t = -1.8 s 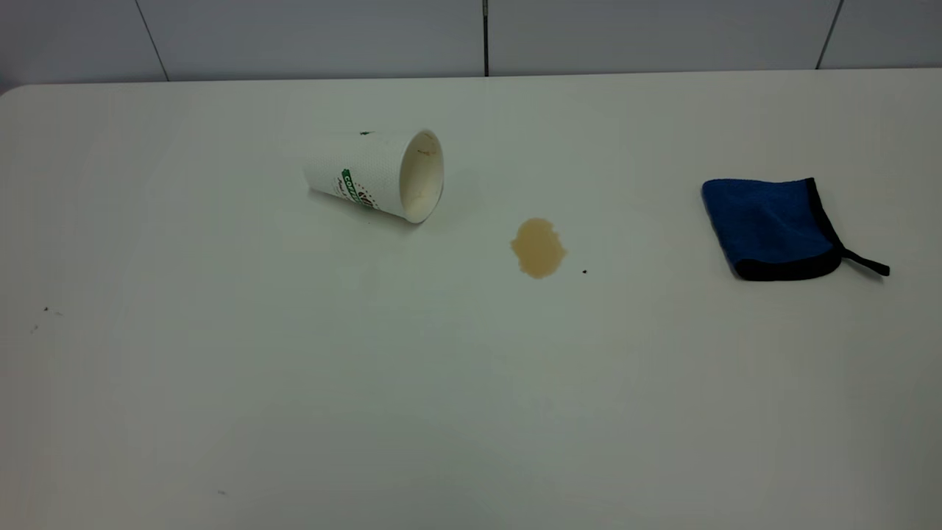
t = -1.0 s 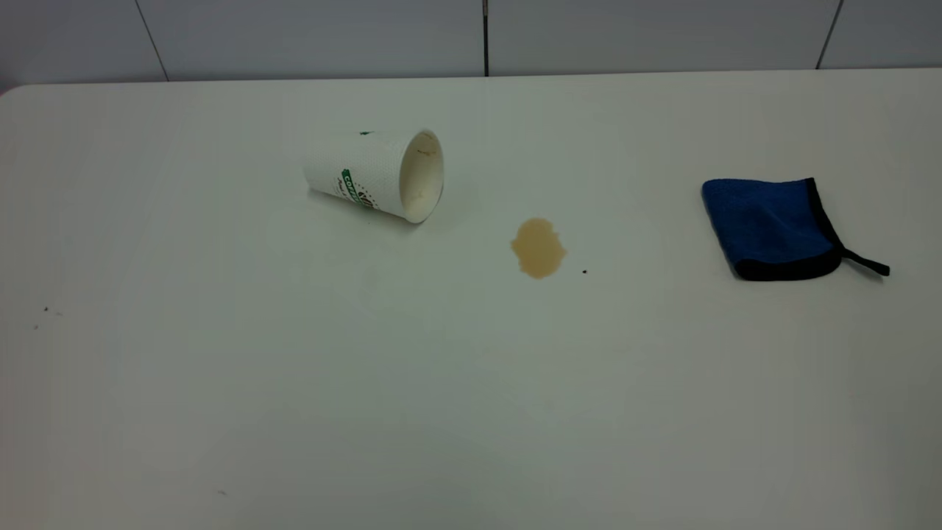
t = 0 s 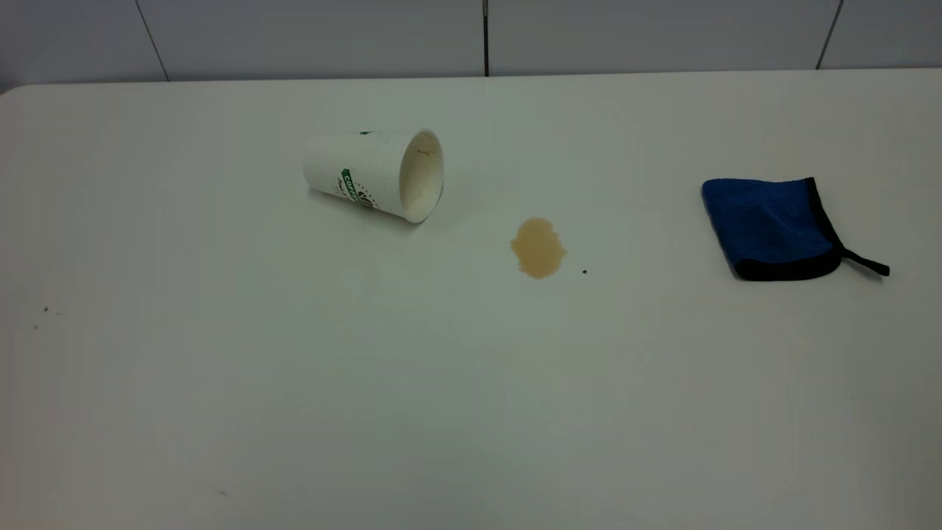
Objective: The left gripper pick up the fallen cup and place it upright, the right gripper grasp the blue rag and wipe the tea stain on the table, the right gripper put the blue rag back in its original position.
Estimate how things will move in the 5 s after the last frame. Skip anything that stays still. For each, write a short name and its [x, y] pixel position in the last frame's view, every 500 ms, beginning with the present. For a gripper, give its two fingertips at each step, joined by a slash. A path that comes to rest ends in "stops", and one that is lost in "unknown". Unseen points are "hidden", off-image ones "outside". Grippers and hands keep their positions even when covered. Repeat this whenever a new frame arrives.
robot's left gripper: outside outside [23, 95]/[103, 99] [390, 125]/[446, 149] [422, 86]/[467, 121] [412, 115]/[453, 150] [395, 110]/[436, 144] [369, 133]/[409, 165] [361, 127]/[364, 129] [371, 108]/[372, 108] [340, 149]/[341, 149]

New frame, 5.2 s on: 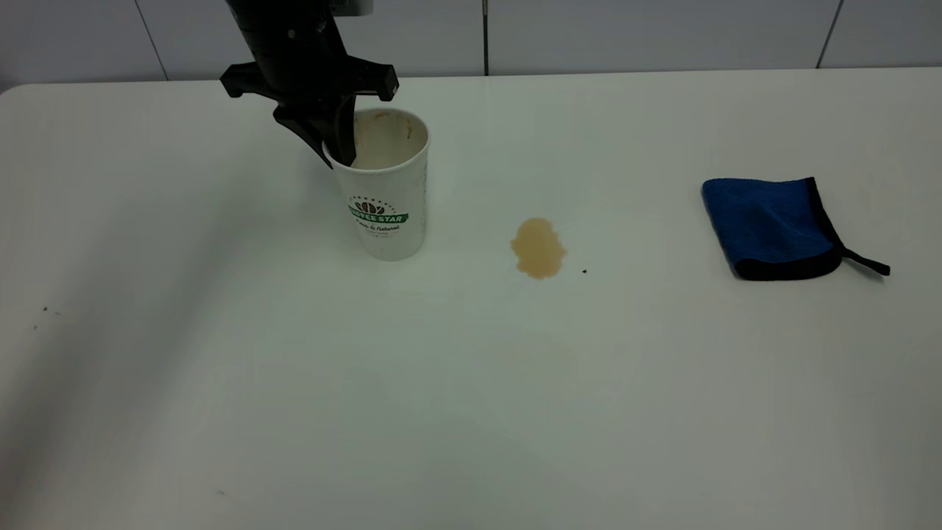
robot's left gripper: [342, 160]/[344, 160] [325, 133]/[369, 136] outside outside outside/[4, 143] outside outside outside outside stops
robot's right gripper: outside outside outside outside outside outside outside outside outside outside [927, 117]/outside

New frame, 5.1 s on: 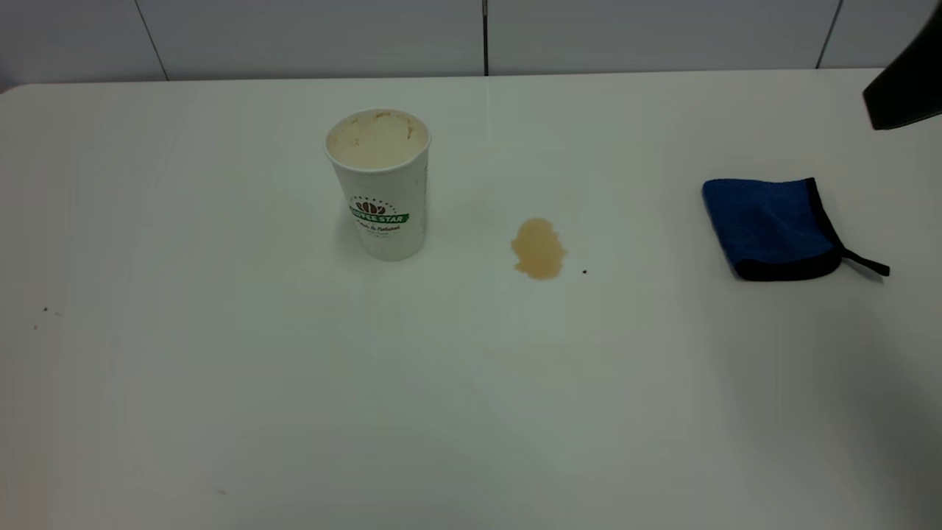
blue rag with black trim: [774, 230] [774, 230] [774, 230] [736, 230] [685, 243] [618, 275] [551, 308] [632, 279] [714, 250] [783, 227] [780, 227]
robot's right gripper: [873, 113]/outside [747, 178]/[802, 159] [748, 214]/[795, 193] [749, 231]/[763, 225] [642, 228]/[645, 226] [535, 243]/[537, 241] [546, 302]/[548, 300] [576, 197]/[579, 195] [610, 271]/[612, 269] [773, 215]/[779, 214] [731, 191]/[783, 185]

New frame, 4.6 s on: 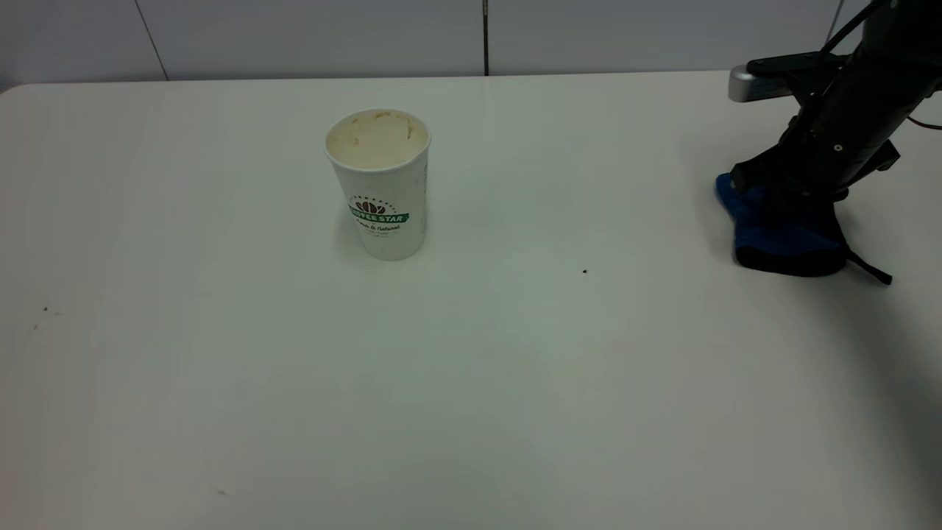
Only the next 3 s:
robot's right gripper: [767, 216]/[775, 215] [729, 152]/[791, 146] [850, 43]/[919, 42] outside outside outside outside

